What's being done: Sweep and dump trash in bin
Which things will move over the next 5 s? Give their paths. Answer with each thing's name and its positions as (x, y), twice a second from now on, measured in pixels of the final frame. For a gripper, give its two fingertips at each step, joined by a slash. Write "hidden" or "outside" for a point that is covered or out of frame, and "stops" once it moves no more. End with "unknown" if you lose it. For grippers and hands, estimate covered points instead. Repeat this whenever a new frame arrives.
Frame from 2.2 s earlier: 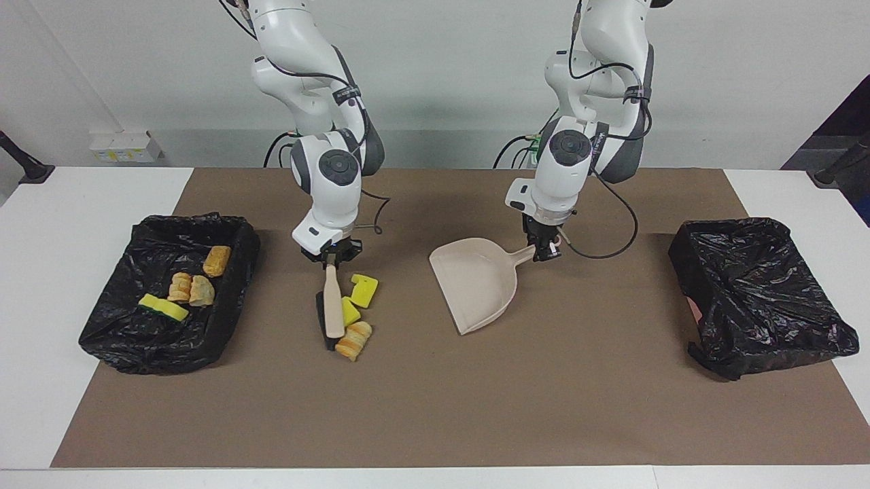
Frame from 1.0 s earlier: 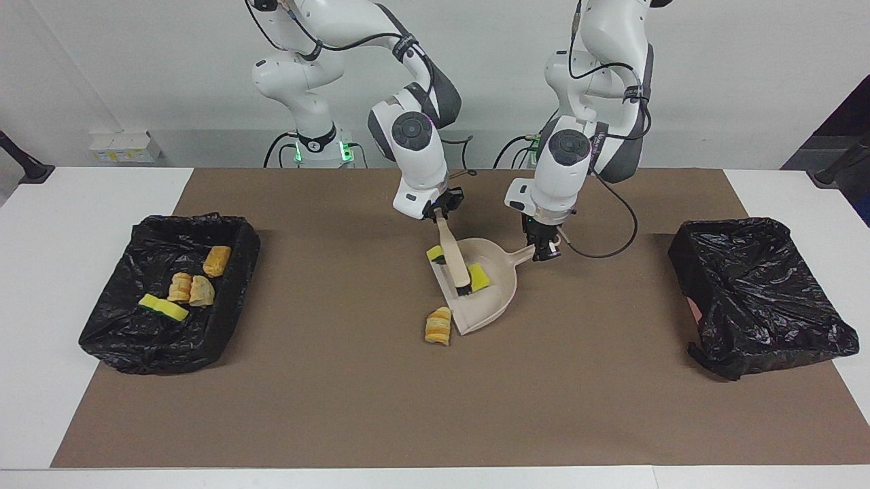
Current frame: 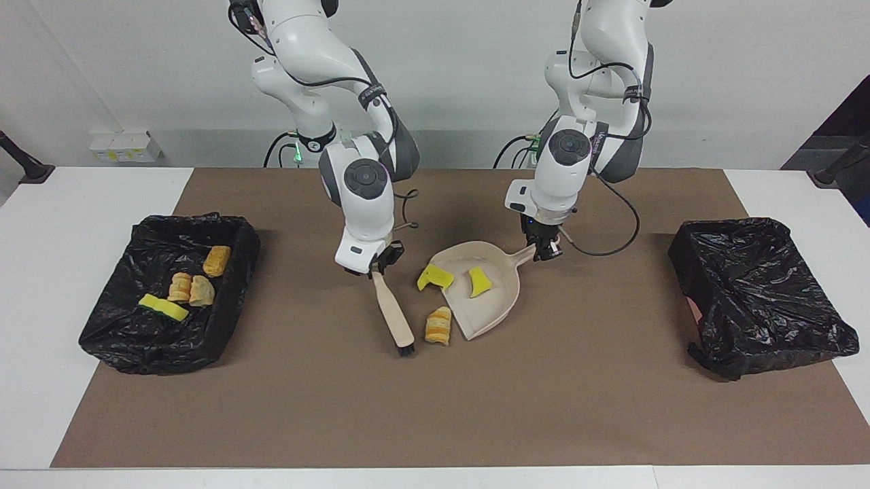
beige hand brush: (393, 312) (441, 292) (451, 276) (417, 260) (433, 242) (468, 225) (474, 219) stops
beige dustpan: (478, 285) (480, 285) (483, 287) (507, 296) (586, 295) (685, 289) (759, 272) (816, 257) (822, 263) (836, 255) (822, 265)
notched yellow-green sponge: (435, 277) (454, 267) (469, 264) (488, 274) (561, 277) (652, 277) (727, 264) (780, 252) (760, 267) (767, 287) hidden
small yellow sponge piece: (478, 281) (481, 280) (493, 269) (515, 276) (585, 273) (670, 266) (745, 250) (805, 236) (802, 249) (810, 250) hidden
striped bread piece: (438, 326) (467, 302) (489, 295) (514, 304) (595, 303) (694, 297) (774, 281) (827, 271) (774, 301) (733, 312) (733, 312)
robot's left gripper: (531, 251)/(538, 260) (531, 251)/(538, 260) (534, 252)/(541, 261) (552, 255)/(560, 264) (613, 246)/(625, 254) (698, 227)/(711, 233) (782, 202)/(797, 206) (851, 189)/(869, 194) outside outside outside
robot's right gripper: (371, 276)/(380, 273) (419, 257)/(428, 253) (427, 242)/(436, 238) (389, 221)/(400, 219) (431, 205)/(441, 204) (463, 192)/(472, 191) (465, 193)/(476, 193) (449, 183)/(484, 184) (402, 182)/(443, 178) (315, 196)/(361, 185) (222, 200)/(272, 188)

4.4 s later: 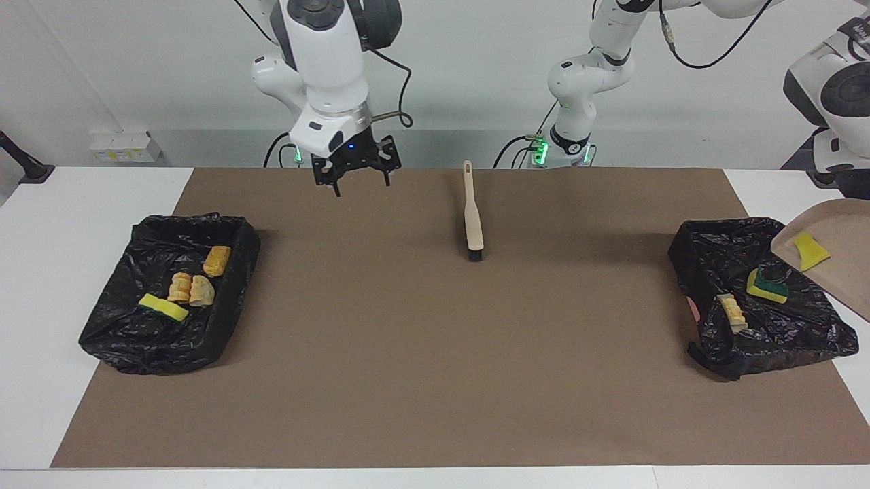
beige dustpan: (839, 253) (825, 263) (812, 273) (796, 283) (683, 310) (560, 329) (490, 333) (473, 332) (466, 332) stops
small yellow sponge piece: (810, 250) hidden hidden hidden hidden (738, 274) stops
robot's left gripper: outside outside outside (827, 196)/(850, 200) (700, 232)/(719, 234) (543, 260)/(558, 260) (474, 270)/(487, 272) (473, 273)/(486, 274) (462, 275)/(478, 277) (510, 259)/(549, 257) (585, 227)/(625, 224)
robot's right gripper: (339, 194)/(384, 184) (240, 199)/(289, 187) (186, 199)/(237, 191) (188, 197)/(238, 192) stops

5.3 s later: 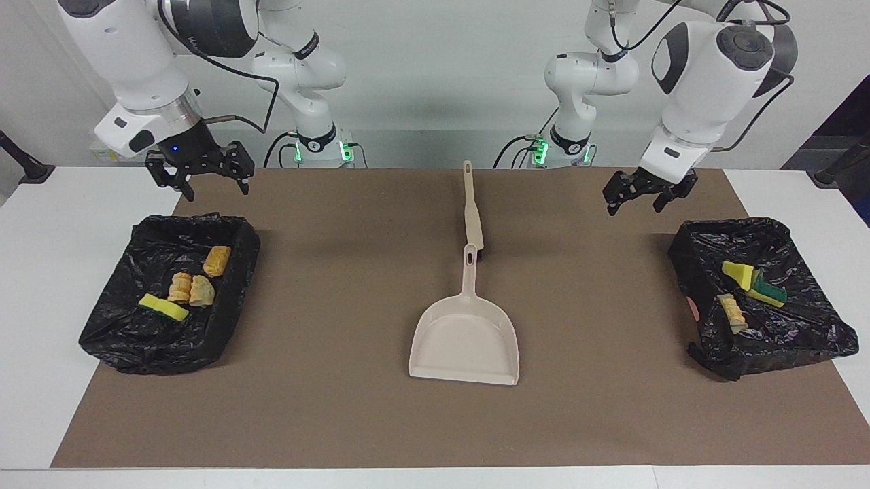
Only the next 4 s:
robot's left gripper: (616, 211)/(659, 208) (647, 178)/(691, 173) (649, 171)/(694, 167) stops

